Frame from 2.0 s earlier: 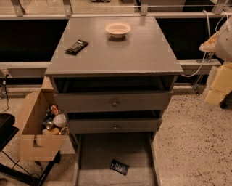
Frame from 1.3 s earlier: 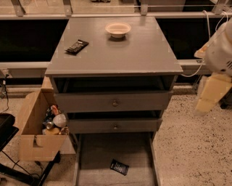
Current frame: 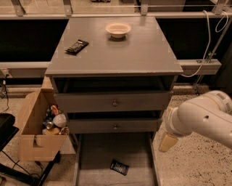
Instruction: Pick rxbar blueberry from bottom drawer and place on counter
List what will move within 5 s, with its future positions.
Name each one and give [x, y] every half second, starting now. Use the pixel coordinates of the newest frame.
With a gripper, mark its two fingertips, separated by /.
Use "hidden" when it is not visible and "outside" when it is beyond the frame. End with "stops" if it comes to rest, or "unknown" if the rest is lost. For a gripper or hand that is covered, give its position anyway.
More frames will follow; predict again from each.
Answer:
robot gripper: [162, 150]/[169, 109] [158, 151]/[165, 111] [153, 153]/[161, 114] [147, 163]/[154, 129] [141, 170]/[149, 139] [135, 173]/[144, 144] [130, 176]/[140, 149] [127, 176]/[135, 149] [123, 178]/[130, 151] [118, 182]/[125, 155] [115, 183]/[123, 157]

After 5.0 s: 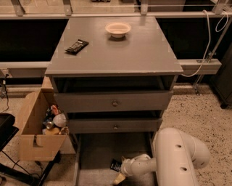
dark blue snack bar: [120, 167] [120, 167] [119, 167] [120, 167] [120, 167] [120, 167] [120, 167] [121, 165] [123, 156] [127, 143] [131, 130]
robot gripper: [115, 183]/[123, 157] [114, 180]/[121, 156] [113, 174]/[119, 158] [115, 170]/[119, 160] [115, 170]/[119, 160] [115, 170]/[119, 160] [115, 170]/[119, 160] [116, 167]/[120, 158] [117, 158]/[121, 149] [121, 145]/[125, 135] [125, 132]/[128, 122]

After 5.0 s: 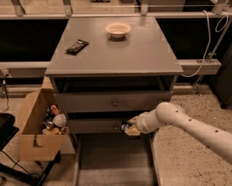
dark blue snack bar: [131, 130] [132, 123] [132, 120] [131, 100] [131, 80] [128, 59] [125, 41] [128, 41] [135, 46] [133, 51] [131, 56]
robot gripper: [125, 132]/[128, 122] [127, 125]/[130, 115] [125, 122]/[129, 111] [124, 102]/[127, 92] [122, 83]/[125, 72] [118, 61]/[122, 52] [116, 44]/[120, 35] [119, 43]/[123, 35] [127, 48]/[130, 41] [124, 53]/[130, 39] [121, 58]/[130, 37]

